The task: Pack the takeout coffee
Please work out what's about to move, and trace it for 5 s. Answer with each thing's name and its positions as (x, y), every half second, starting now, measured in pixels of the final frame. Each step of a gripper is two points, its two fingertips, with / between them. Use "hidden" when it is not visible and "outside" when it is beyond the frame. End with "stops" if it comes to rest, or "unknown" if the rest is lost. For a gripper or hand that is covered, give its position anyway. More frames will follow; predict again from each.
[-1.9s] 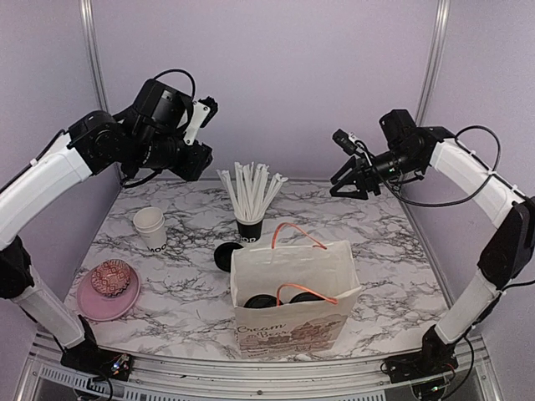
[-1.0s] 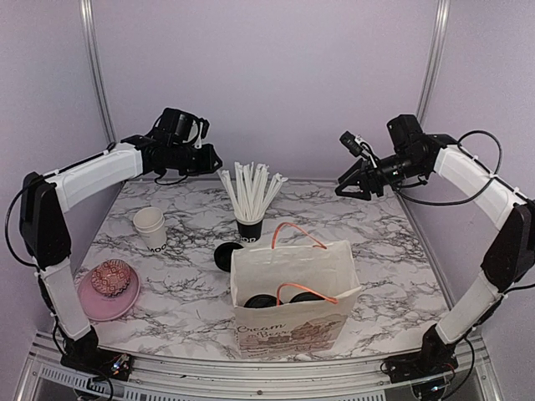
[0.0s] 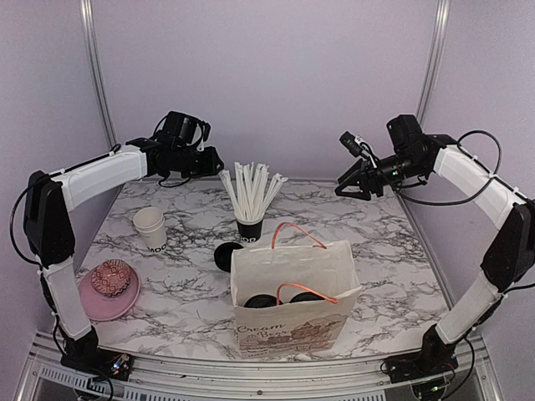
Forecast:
white paper-wrapped straw: (234, 204) (235, 204) (227, 188) (216, 162) (219, 138) (255, 190) (291, 241) hidden hidden hidden hidden
robot's left gripper: (214, 168)/(222, 167) (214, 169)/(221, 168) (217, 170)/(217, 170) (191, 120)/(191, 120) (172, 83)/(172, 83) (176, 120)/(176, 120) (268, 197)/(268, 197) (305, 244)/(313, 253) (195, 145)/(212, 149) (201, 174)/(214, 174) (211, 173)/(221, 172)

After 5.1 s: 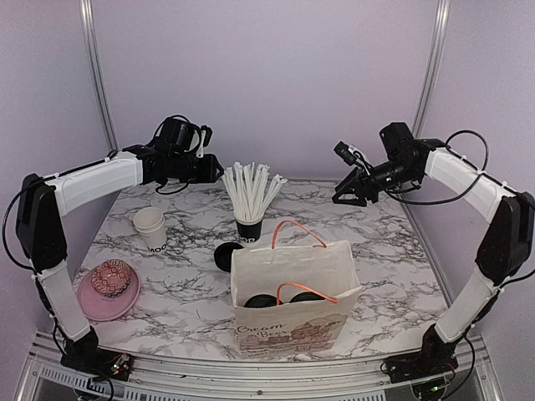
white paper-wrapped straw: (235, 205) (236, 205) (236, 205) (234, 204) (234, 204) (234, 204) (234, 204) (209, 159) (189, 141) (192, 167) hidden
robot's left gripper: (213, 173)/(222, 172) (214, 171)/(223, 171) (221, 168)/(226, 168) (216, 158)/(217, 158) (208, 151)/(219, 150) (216, 166)/(222, 166) (219, 169)/(222, 169) (199, 123)/(199, 123) (148, 75)/(148, 75) (198, 138)/(198, 138) (294, 198)/(294, 198)

